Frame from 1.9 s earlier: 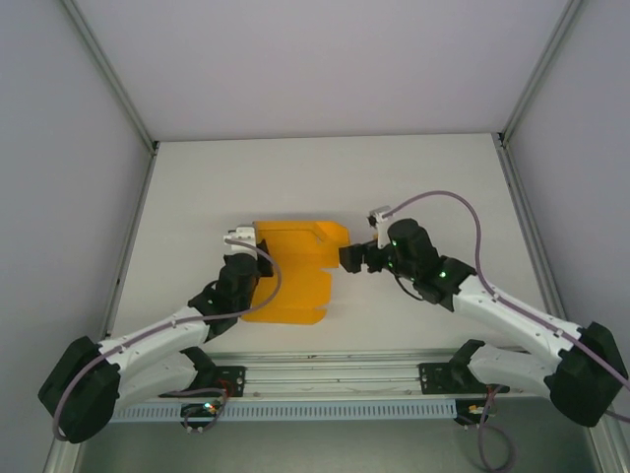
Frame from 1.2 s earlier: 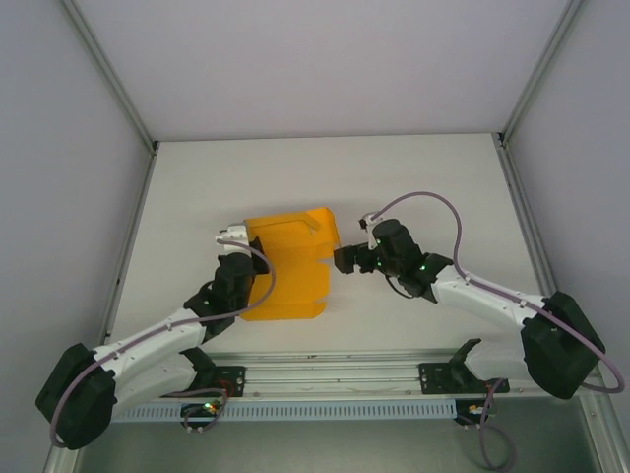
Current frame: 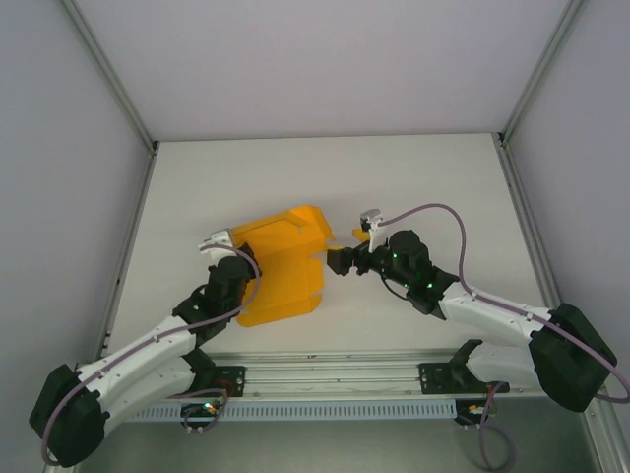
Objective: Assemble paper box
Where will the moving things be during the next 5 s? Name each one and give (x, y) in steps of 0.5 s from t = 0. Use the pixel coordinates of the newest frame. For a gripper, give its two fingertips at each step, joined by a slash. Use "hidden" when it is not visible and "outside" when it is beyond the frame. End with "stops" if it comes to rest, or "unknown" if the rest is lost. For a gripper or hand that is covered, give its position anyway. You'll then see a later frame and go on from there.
orange paper box: (282, 265) (283, 264) (285, 266) (286, 268) (287, 269) (288, 269) (289, 267) (290, 265) (297, 260) (311, 258) (304, 260)
robot's left gripper: (241, 242)/(243, 242) (247, 241)/(248, 240) (249, 240)/(251, 240) (254, 237)/(256, 236) (252, 238)/(254, 237) (255, 238)/(257, 238) (256, 238)/(257, 238) (255, 238)/(257, 238) (257, 238)/(259, 238) (269, 237)/(271, 236) (266, 240)/(268, 240)
robot's right gripper: (327, 246)/(353, 231) (326, 249)/(354, 231) (324, 240)/(351, 218) (317, 241)/(344, 215) (337, 256)/(364, 229) (358, 235)/(383, 220) (318, 249)/(327, 239) (307, 238)/(318, 232) (313, 227)/(318, 226) (335, 222)/(338, 222) (323, 231)/(333, 228)

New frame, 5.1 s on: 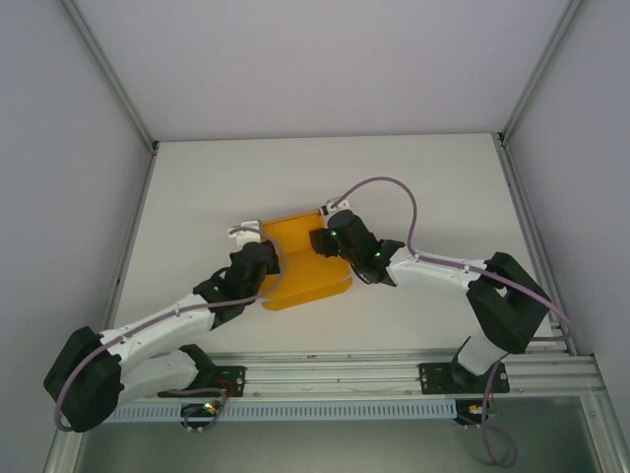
orange paper box: (302, 260) (297, 256) (312, 270) (321, 276) (324, 274) (325, 274) (325, 273) (325, 274) (324, 275) (324, 274) (325, 239)
robot's left gripper: (265, 239)/(266, 238) (267, 228)/(269, 228) (312, 238)/(313, 239) (322, 253)/(323, 255) (324, 236)/(329, 256) (328, 210)/(338, 246) (321, 224)/(329, 252) (286, 199)/(309, 226) (255, 213)/(285, 233) (254, 218)/(285, 236) (247, 218)/(280, 233)
robot's right gripper: (315, 231)/(333, 225) (329, 226)/(361, 215) (390, 241)/(426, 240) (396, 253)/(432, 254) (399, 255)/(434, 256) (392, 259)/(428, 257) (385, 257)/(419, 254) (342, 249)/(367, 225) (324, 247)/(324, 227) (316, 253)/(314, 242) (319, 248)/(319, 246)

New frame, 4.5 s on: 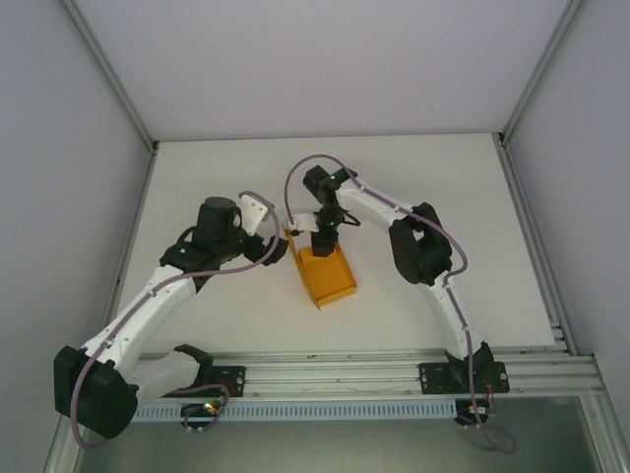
orange paper box: (324, 274) (325, 239) (326, 205) (330, 197) (335, 194) (337, 194) (336, 196) (337, 217) (336, 237) (331, 249) (331, 249)
robot's left gripper: (254, 218)/(285, 236) (247, 218)/(280, 233) (221, 224)/(252, 218) (280, 212)/(301, 218) (297, 206)/(316, 216) (310, 208)/(316, 212) (315, 210)/(319, 214) (258, 226)/(285, 226) (204, 257)/(240, 247) (222, 252)/(257, 247) (258, 231)/(290, 241)
robot's right gripper: (316, 253)/(314, 241) (319, 248)/(318, 247) (340, 186)/(341, 185) (319, 215)/(320, 215) (309, 206)/(309, 207) (315, 208)/(316, 208) (318, 207)/(319, 207) (350, 213)/(351, 213) (364, 256)/(365, 256) (350, 263)/(367, 261) (349, 235)/(379, 218)

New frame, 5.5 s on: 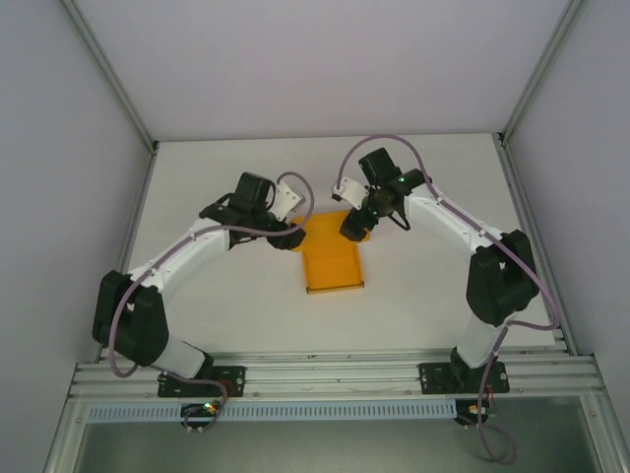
orange paper box: (331, 249) (328, 247) (324, 232) (322, 236) (324, 243) (322, 254) (320, 262) (318, 264) (318, 263) (322, 262) (325, 260)
robot's left gripper: (288, 219)/(304, 232) (297, 232)/(297, 232) (296, 213)/(296, 213) (300, 216)/(300, 216) (299, 232)/(299, 232) (290, 249)/(309, 249) (261, 244)/(295, 242) (250, 239)/(282, 228) (278, 255)/(301, 246) (296, 250)/(308, 244) (299, 248)/(305, 245)
robot's right gripper: (346, 229)/(358, 206) (358, 225)/(360, 221) (356, 211)/(356, 211) (349, 214)/(350, 214) (348, 230)/(349, 230) (352, 240)/(352, 240) (351, 244)/(351, 244) (345, 248)/(345, 248) (347, 260)/(347, 260) (345, 279)/(362, 271) (362, 263)/(393, 256)

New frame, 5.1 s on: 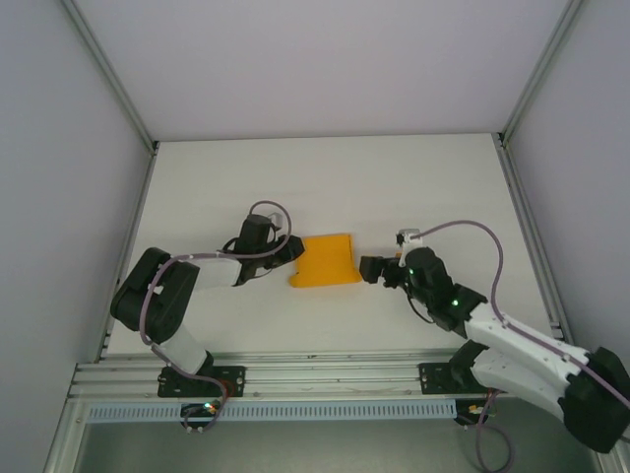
orange paper box: (326, 260) (322, 260) (318, 257) (323, 251) (349, 241) (352, 251) (351, 252) (348, 251) (343, 256) (330, 268) (327, 272)
robot's left gripper: (298, 248)/(304, 245) (296, 248)/(299, 246) (292, 246)/(296, 244) (279, 239)/(300, 233) (297, 228)/(324, 255) (332, 248)/(339, 287) (329, 238)/(338, 275) (329, 247)/(333, 265) (323, 253)/(326, 268) (308, 266)/(312, 280) (309, 275)/(312, 289)
robot's right gripper: (364, 257)/(395, 254) (339, 249)/(366, 253) (324, 253)/(336, 258) (330, 245)/(337, 249) (359, 236)/(367, 243) (365, 248)/(372, 258) (361, 245)/(366, 257) (361, 244)/(366, 257) (366, 235)/(381, 261) (380, 244)/(407, 232) (350, 261)/(365, 247)

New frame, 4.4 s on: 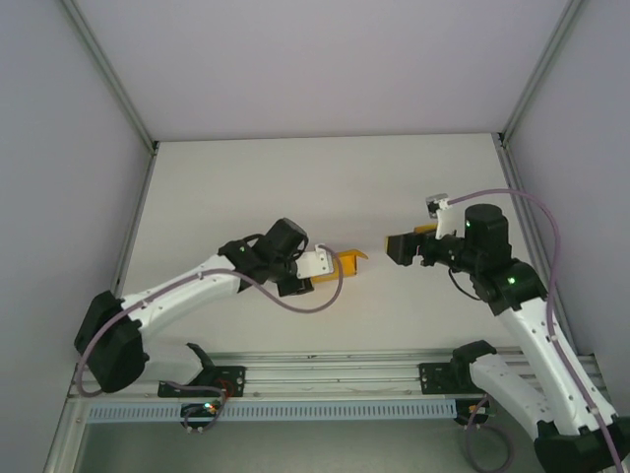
orange paper box: (331, 267) (328, 271) (325, 275) (322, 277) (320, 276) stops
robot's left gripper: (310, 266)/(313, 281) (308, 275)/(312, 288) (308, 275)/(311, 288) (307, 275)/(311, 288) (306, 272)/(311, 286) (306, 257)/(319, 289) (280, 254)/(308, 281) (275, 261)/(286, 269) (286, 264)/(286, 264) (290, 263)/(290, 263) (292, 270)/(292, 270)
robot's right gripper: (386, 238)/(414, 229) (352, 263)/(371, 247) (351, 258)/(353, 256) (349, 257)/(349, 257) (347, 254)/(347, 254) (347, 258)/(347, 258) stops

